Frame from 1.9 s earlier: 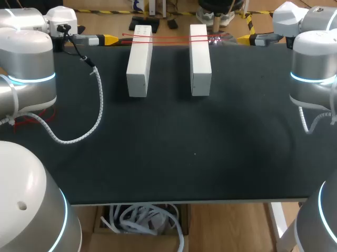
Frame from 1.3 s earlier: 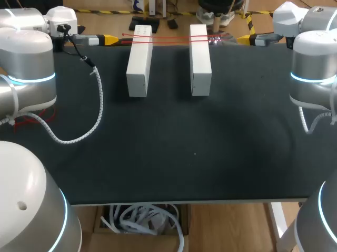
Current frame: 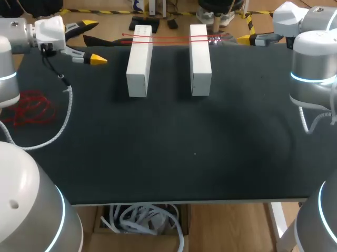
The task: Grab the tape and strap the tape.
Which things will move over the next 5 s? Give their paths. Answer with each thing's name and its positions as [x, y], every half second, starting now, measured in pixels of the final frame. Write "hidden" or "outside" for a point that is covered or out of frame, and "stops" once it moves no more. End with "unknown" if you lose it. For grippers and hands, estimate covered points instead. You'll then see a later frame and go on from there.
short red wire tie: [173, 42] [173, 42] [173, 42] [173, 42] [173, 42] [173, 42] [173, 42] [173, 41] [174, 39] [174, 37] [174, 35]
robot's left gripper: [102, 41] [109, 41] [113, 42] [117, 42] [118, 41] [120, 40] [120, 41] [121, 42] [123, 40] [125, 32] [122, 25]

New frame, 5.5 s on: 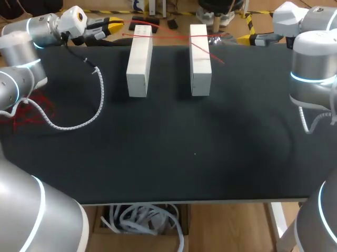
short red wire tie: [173, 33] [175, 27] [177, 16] [177, 9] [174, 12] [179, 16] [181, 12] [184, 9] [187, 7] [191, 4] [191, 5]
robot's left gripper: [121, 23] [119, 22] [119, 10] outside outside outside [114, 1] outside outside stops

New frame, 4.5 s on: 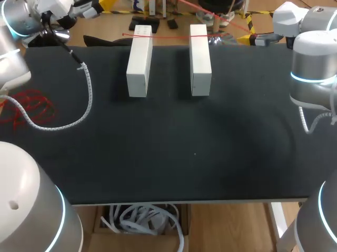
robot's right gripper: [256, 27] [258, 24] [257, 32] [250, 53] [242, 62] [241, 62] [236, 56] [230, 56] [226, 52] [231, 48] [235, 36]

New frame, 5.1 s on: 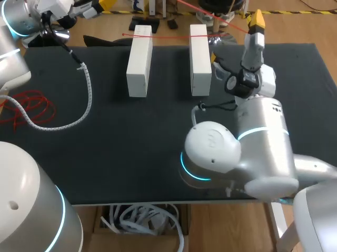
short red wire tie: [191, 5] [191, 5] [191, 5] [192, 4] [192, 4] [192, 4] [193, 2] stops
robot's right gripper: [235, 33] [239, 22] [243, 17] [239, 16] [237, 17] [236, 19] stops

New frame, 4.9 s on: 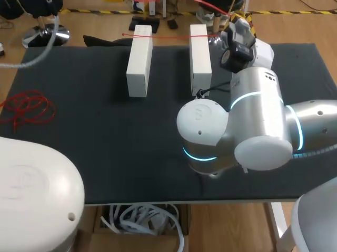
short red wire tie: [197, 1] [187, 10] [184, 26] [189, 30] [193, 33] [193, 34] [195, 33] [199, 32] stops
robot's right gripper: [234, 18] [234, 18] [234, 18] [234, 18] [234, 18] [234, 18] [233, 14] [240, 3] [239, 4] outside outside

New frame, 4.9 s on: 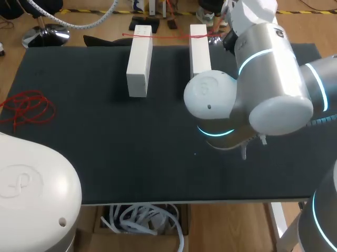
short red wire tie: [199, 31] [204, 28] [204, 26] [202, 23] [200, 22] [198, 22] [196, 23] [193, 23] [191, 23] stops

